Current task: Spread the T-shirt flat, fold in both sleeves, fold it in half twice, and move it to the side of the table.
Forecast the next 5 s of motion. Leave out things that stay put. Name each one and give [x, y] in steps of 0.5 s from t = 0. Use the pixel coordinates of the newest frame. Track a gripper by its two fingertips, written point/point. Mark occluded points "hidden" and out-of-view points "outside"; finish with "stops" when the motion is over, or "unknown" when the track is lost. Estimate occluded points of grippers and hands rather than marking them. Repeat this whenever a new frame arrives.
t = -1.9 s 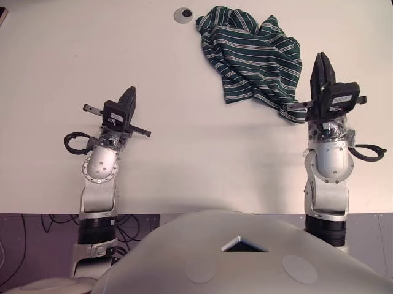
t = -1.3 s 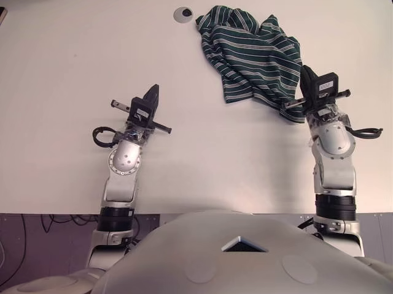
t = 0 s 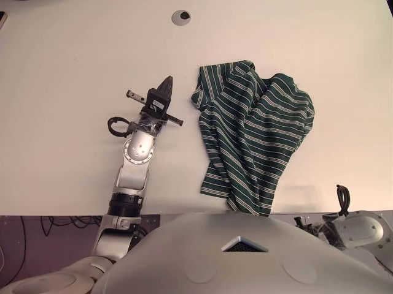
green striped T-shirt: [252, 130] [252, 130] [252, 130] [235, 131] [225, 133] [225, 134] [225, 133] [225, 132] [225, 132] [225, 127] [226, 87]
left gripper: [169, 76]/[172, 77] [197, 51]/[200, 53] [225, 55]/[227, 59] [188, 83]/[192, 98] [166, 73]/[175, 96] [175, 62]/[187, 85] [180, 62]/[192, 82] [185, 61]/[196, 79] [190, 69]/[196, 79] [187, 67]/[189, 71] [177, 56]/[179, 60]
right gripper: [260, 224]/[259, 228] [265, 116]/[257, 121] [266, 57]/[257, 62] [260, 68]/[252, 74] [251, 73]/[241, 82] [252, 72]/[240, 82] [259, 68]/[246, 78] [266, 64]/[252, 74] [261, 74]/[254, 80] [261, 68]/[258, 72] [268, 48]/[265, 52]

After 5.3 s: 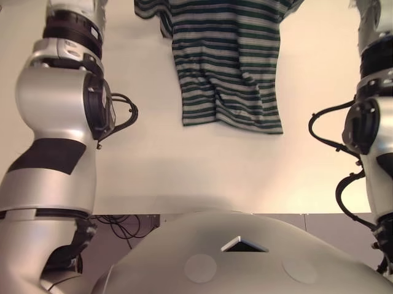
green striped T-shirt: [226, 38] [229, 33] [224, 75] [220, 112] [221, 128] [222, 145] stops
left gripper: outside outside outside [147, 118]/[147, 127] [158, 130]/[156, 143] [168, 142]/[166, 159] [160, 151]/[159, 161] [152, 159]/[152, 163] [155, 74]/[159, 79] [166, 70]/[172, 78] [176, 84]/[181, 92]
right gripper: outside outside outside [291, 112]/[292, 121] [283, 121]/[287, 135] [274, 130]/[282, 149] [279, 136]/[283, 147] [284, 142]/[284, 146] [276, 77]/[275, 80] [269, 70]/[268, 73] [265, 76]/[263, 79]

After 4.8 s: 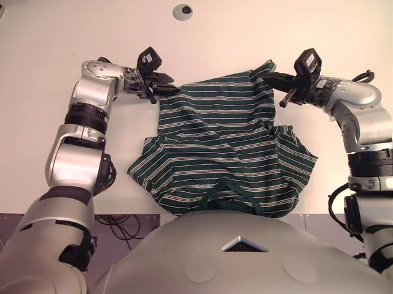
green striped T-shirt: [223, 147] [223, 147] [223, 143] [230, 155] [226, 154] [226, 154] [227, 154] [228, 152] [230, 142] [230, 137] [227, 121]
left gripper: [174, 80]/[181, 90] [179, 90]/[181, 95] [183, 76]/[184, 79] [192, 149]/[192, 153] [186, 138]/[185, 149] [187, 136]/[186, 154] [196, 154]/[196, 164] [204, 169]/[203, 172] [202, 171]/[202, 174] [200, 161]/[199, 165] [198, 110]/[198, 115]
right gripper: [263, 75]/[262, 78] [267, 76]/[265, 80] [267, 77]/[266, 80] [270, 78]/[269, 81] [239, 75]/[238, 80] [220, 73]/[216, 82] [221, 83]/[219, 90] [229, 87]/[229, 91] [265, 64]/[263, 68] [258, 16]/[254, 19] [258, 79]/[256, 82]

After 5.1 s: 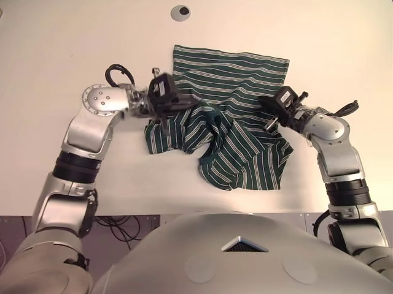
green striped T-shirt: [226, 117] [226, 119] [225, 124] [221, 137] [222, 140] [220, 133] [215, 124] stops
left gripper: [198, 99]/[198, 103] [183, 133]/[182, 141] [169, 158]/[168, 161] [156, 163]/[155, 170] [170, 106]/[169, 119] [184, 81]/[184, 85] [162, 63]/[168, 70] [146, 71]/[155, 80] [142, 105]/[147, 112] [137, 140]/[139, 144] [147, 154]/[147, 159]
right gripper: [259, 97]/[257, 100] [238, 133]/[237, 136] [245, 159]/[245, 163] [266, 156]/[266, 160] [272, 127]/[272, 130] [259, 88]/[257, 91] [258, 57]/[255, 60] [261, 47]/[257, 49] [263, 49]/[259, 50] [265, 51]/[261, 52] [265, 51]/[261, 53]

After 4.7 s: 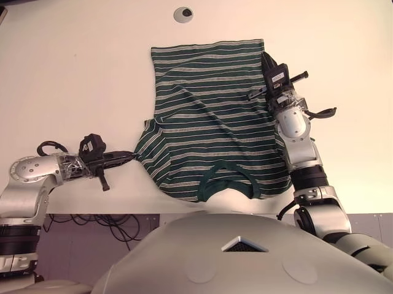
left gripper: [135, 154]/[136, 157] [155, 154]/[154, 161] [174, 154]/[173, 165] [193, 154]/[192, 170] [195, 145]/[194, 157] [196, 137]/[197, 144] [196, 131]/[198, 135] [193, 130]/[195, 134] [190, 129]/[192, 132] [181, 135]/[183, 142] [167, 147]/[169, 160]
right gripper: [265, 51]/[262, 53] [265, 51]/[261, 53] [265, 50]/[259, 53] [265, 50]/[258, 53] [286, 81]/[277, 85] [308, 112]/[297, 118] [314, 130]/[303, 137] [298, 130]/[290, 136] [281, 130]/[278, 135] [281, 136]/[279, 145] [292, 145]/[289, 163]

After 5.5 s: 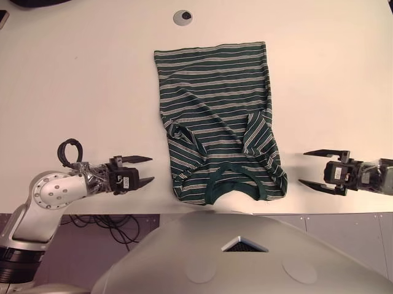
green striped T-shirt: [217, 124] [217, 124] [216, 125] [212, 129] [203, 152] [202, 136] [201, 120] [200, 109] [199, 106] [201, 125] [203, 149]
left gripper: [153, 159]/[155, 178] [185, 163]/[184, 183] [190, 173]/[187, 179] [168, 173]/[166, 181] [155, 209]/[154, 217] [157, 163]/[156, 170] [158, 117]/[159, 122] [155, 78]/[157, 82] [145, 51]/[150, 55] [154, 91]/[157, 96] [168, 149]/[167, 153]
right gripper: [303, 154]/[298, 180] [269, 159]/[270, 183] [263, 180]/[264, 186] [272, 170]/[272, 177] [271, 209]/[273, 216] [261, 158]/[261, 165] [251, 107]/[249, 113] [249, 67]/[246, 72] [260, 42]/[254, 48] [253, 90]/[250, 95] [241, 156]/[241, 160]

